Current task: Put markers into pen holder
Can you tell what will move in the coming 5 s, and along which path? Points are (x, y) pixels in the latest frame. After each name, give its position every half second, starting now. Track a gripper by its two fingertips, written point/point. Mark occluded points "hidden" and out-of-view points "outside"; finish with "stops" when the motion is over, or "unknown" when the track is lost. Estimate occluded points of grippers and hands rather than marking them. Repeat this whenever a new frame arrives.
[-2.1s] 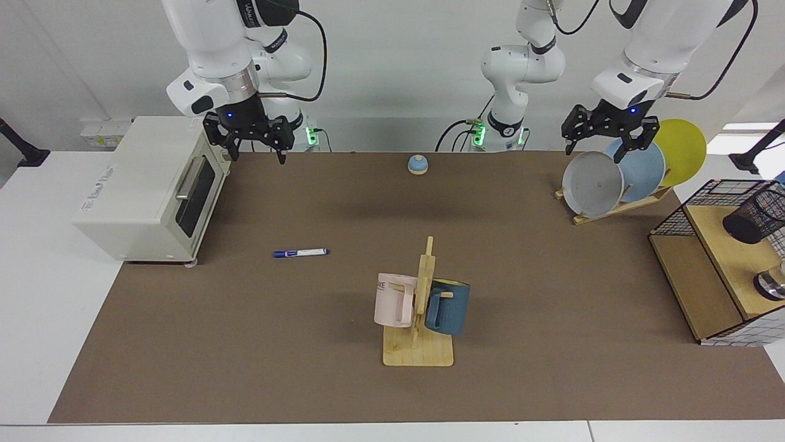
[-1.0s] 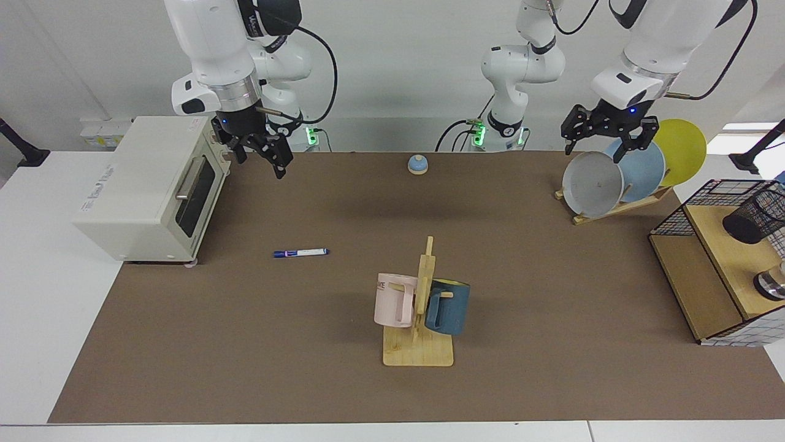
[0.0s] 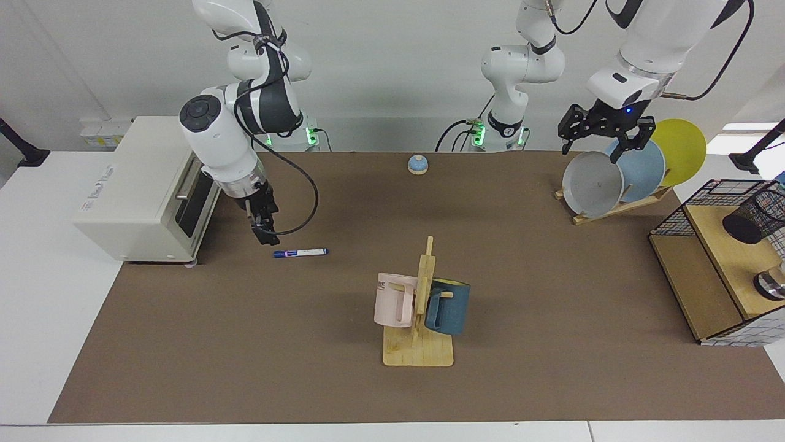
blue and white marker: (302, 253) (302, 253) (302, 253) (302, 253) (301, 253) (296, 249) (288, 216) (308, 166) (382, 139) (424, 144) (447, 157)
robot's left gripper: (566, 153)/(611, 160) (564, 153)/(609, 160) (563, 153)/(609, 160) (563, 153)/(608, 160) (563, 153)/(608, 160) (563, 153)/(608, 160) (562, 153)/(608, 160) (564, 151)/(609, 163) (566, 143)/(600, 170) (534, 133)/(556, 163) (491, 127)/(505, 155)
robot's right gripper: (275, 213)/(277, 243) (293, 227)/(294, 254) (297, 239)/(298, 264) (295, 240)/(296, 265) (295, 247)/(295, 261) (289, 253)/(289, 258) (277, 217)/(277, 222) (295, 167)/(296, 172) (377, 137)/(379, 141) (416, 144)/(418, 148) (439, 161)/(441, 166)

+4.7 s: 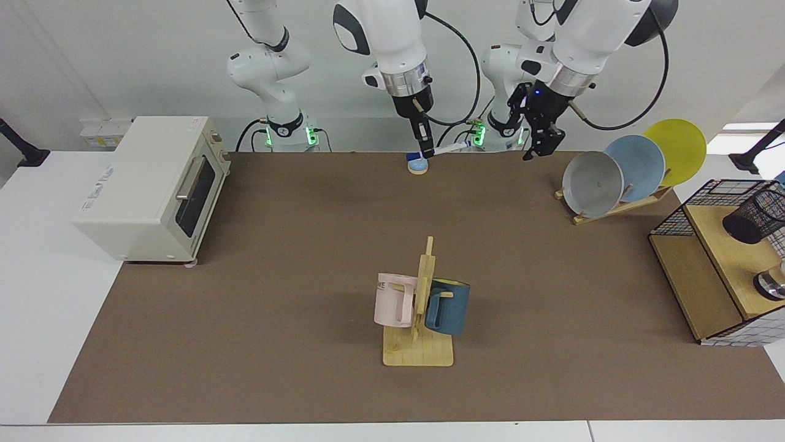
blue and white marker: (437, 151) (454, 161) (455, 161) (456, 161) (456, 161) (458, 164) (487, 167) (558, 168) (646, 159) (729, 146) (775, 152)
robot's left gripper: (507, 130)/(524, 159) (481, 129)/(494, 156) (462, 140)/(475, 165) (455, 155)/(462, 167) (457, 160)/(461, 166) (458, 161)/(462, 166) (481, 166)/(486, 171) (567, 160)/(574, 163) (653, 147)/(662, 150) (749, 133)/(757, 137) outside
robot's right gripper: (428, 153)/(429, 157) (444, 163)/(446, 167) (446, 161)/(447, 166) (445, 161)/(446, 165) (444, 161)/(446, 166) (420, 159)/(426, 176) (341, 148)/(371, 166) (290, 147)/(330, 152) (267, 152)/(310, 152) (258, 152)/(301, 154) (244, 155)/(288, 157)

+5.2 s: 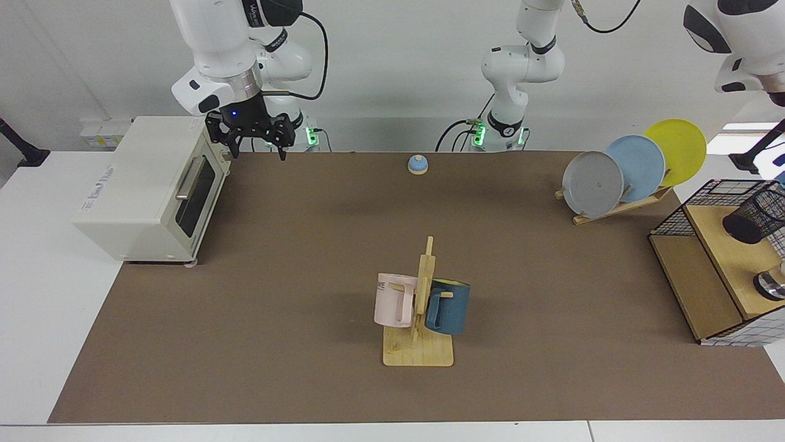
blue and white marker: (784, 157) hidden hidden hidden (783, 198) (778, 204) (767, 213) (764, 217) stops
robot's left gripper: outside outside outside outside outside outside outside (784, 199)/outside (784, 198)/outside outside outside

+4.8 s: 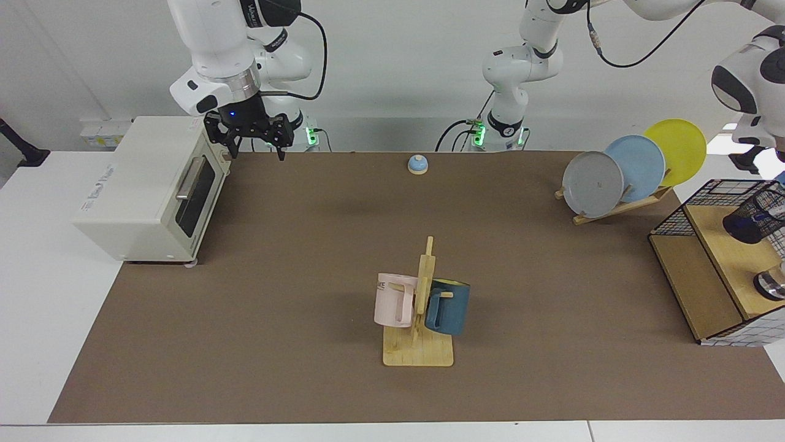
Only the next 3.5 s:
robot's left gripper: outside (736, 142)/(778, 165) (641, 142)/(686, 159) (591, 147)/(635, 158) (584, 153)/(629, 162) (580, 154)/(626, 162) (572, 154)/(616, 160) (567, 154)/(611, 160)

